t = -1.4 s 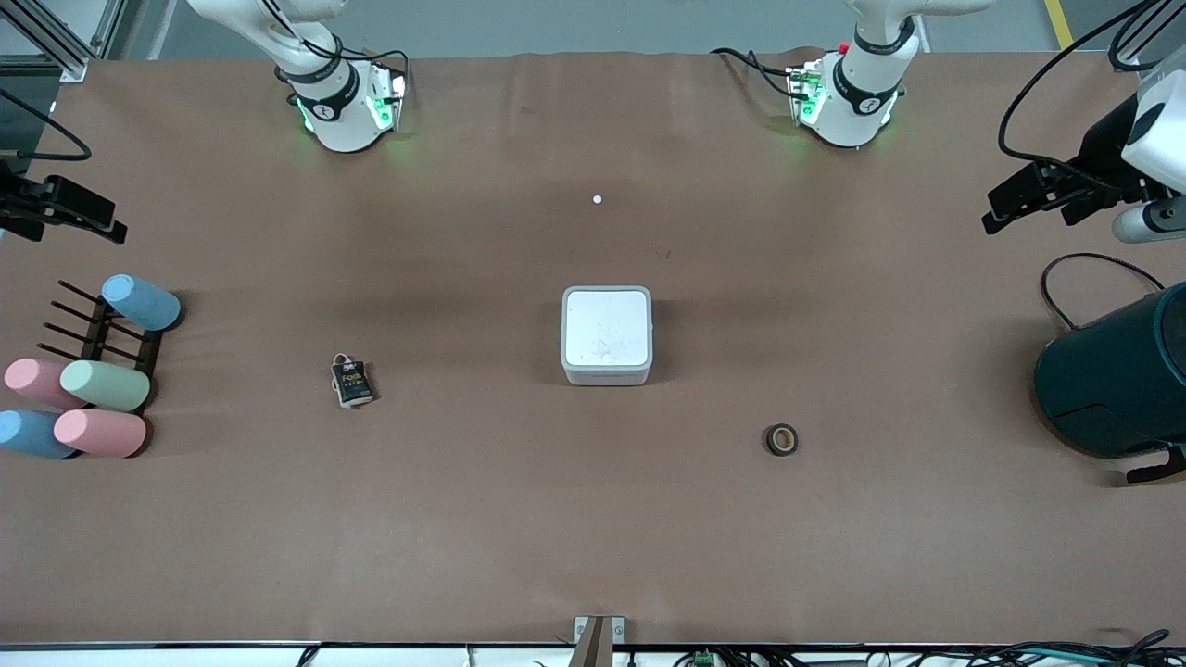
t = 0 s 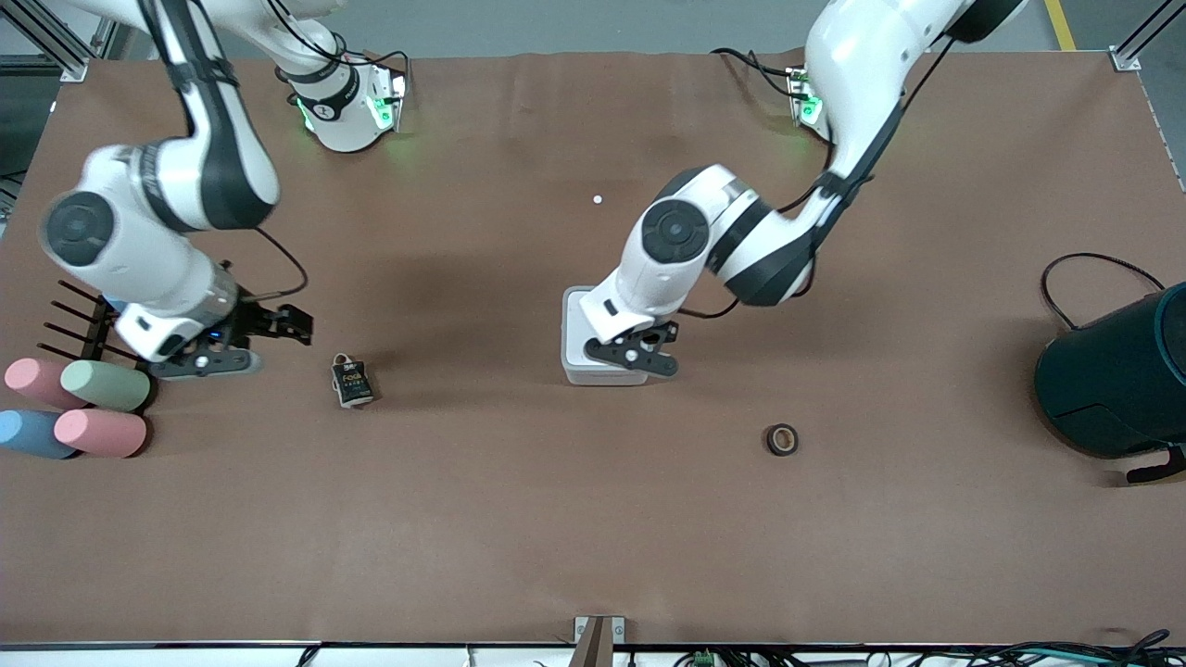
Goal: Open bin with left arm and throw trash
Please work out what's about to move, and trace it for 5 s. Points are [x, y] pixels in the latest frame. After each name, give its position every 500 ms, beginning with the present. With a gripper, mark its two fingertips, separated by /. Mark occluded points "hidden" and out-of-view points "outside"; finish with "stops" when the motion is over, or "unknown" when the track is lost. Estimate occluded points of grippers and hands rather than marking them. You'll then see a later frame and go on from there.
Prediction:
small black packet: [352, 384] [352, 384] [352, 384] [356, 382] [368, 375] [437, 360] [523, 349] [580, 334] stops
robot's left gripper: [623, 339]/[625, 339] [615, 348]/[616, 348] [666, 358]/[666, 358] [782, 403]/[793, 406] [769, 427]/[813, 442] [764, 430]/[811, 446] [776, 437]/[805, 446] [768, 435]/[794, 442] [740, 410]/[769, 416] [654, 363]/[683, 365] [638, 355]/[667, 356]
robot's right gripper: [248, 345]/[305, 340] [298, 367]/[349, 361] [324, 386]/[372, 379] [352, 381]/[373, 378] [354, 371]/[368, 371] [432, 360]/[447, 363] [514, 347]/[528, 351] [563, 326]/[589, 333] [550, 330]/[596, 344] [394, 377]/[438, 397] [312, 381]/[356, 390]

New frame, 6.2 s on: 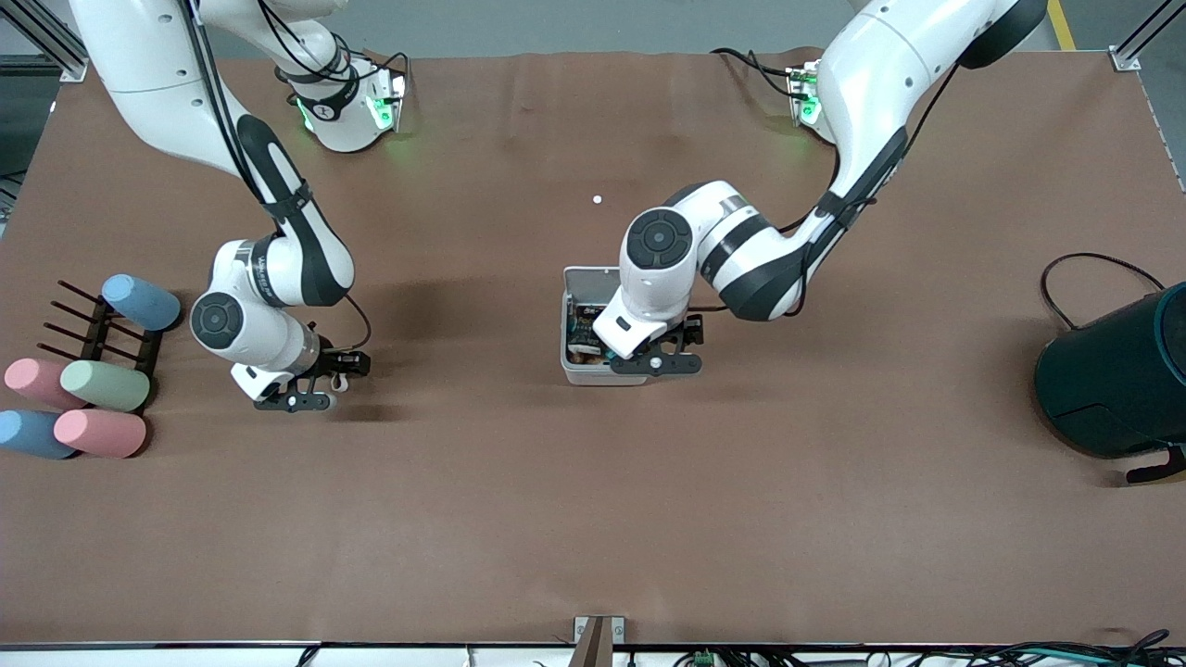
pale figure-eight band: [341, 372] [365, 374] [389, 376] [505, 347] [586, 326] [591, 326] hidden hidden hidden [587, 315] [587, 315]
robot's left gripper: [623, 346]/[676, 346] [655, 342]/[715, 336] [752, 380]/[814, 367] [870, 354]/[938, 348] [992, 252]/[1071, 245] [1004, 235]/[1083, 230] [1002, 243]/[1080, 238] [1006, 250]/[1085, 245] stops
robot's right gripper: [328, 371]/[362, 370] [345, 372]/[348, 372] [371, 373]/[375, 374] [509, 342]/[513, 343] [576, 339]/[579, 340] [587, 327]/[591, 328] [588, 317]/[591, 318] [571, 313]/[606, 323] [560, 316]/[602, 329] [375, 294]/[420, 316] [157, 267]/[212, 278]

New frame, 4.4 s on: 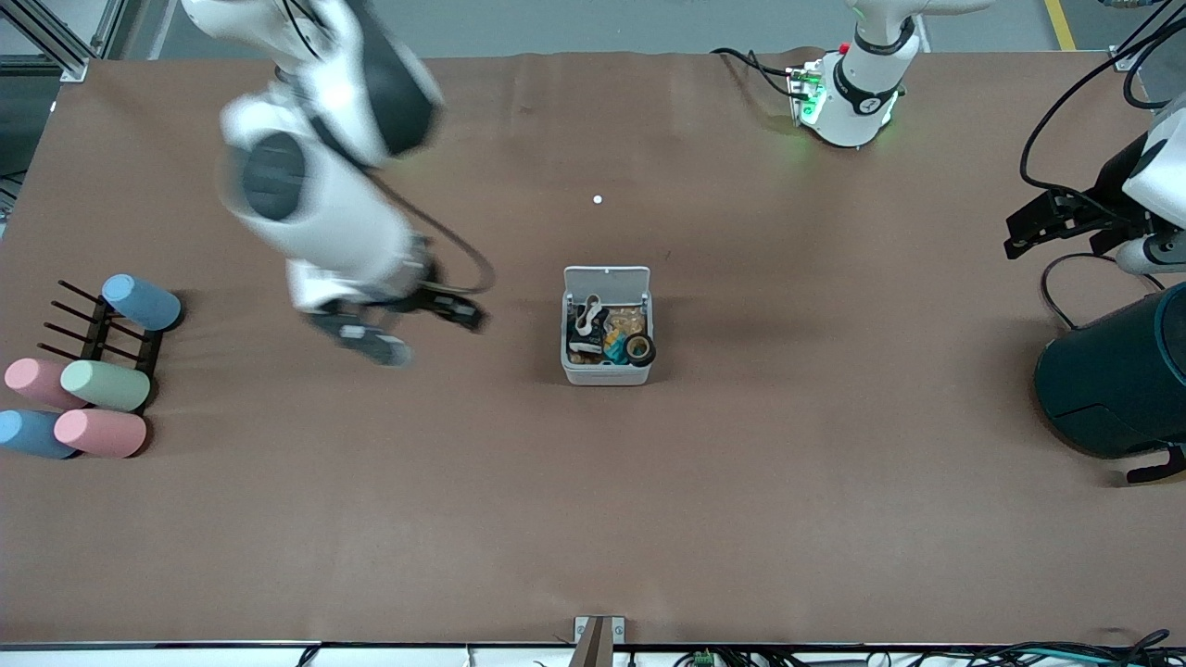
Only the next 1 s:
robot's right gripper: [431, 303]/[475, 325] [190, 272]/[242, 287] [90, 229]/[157, 230]

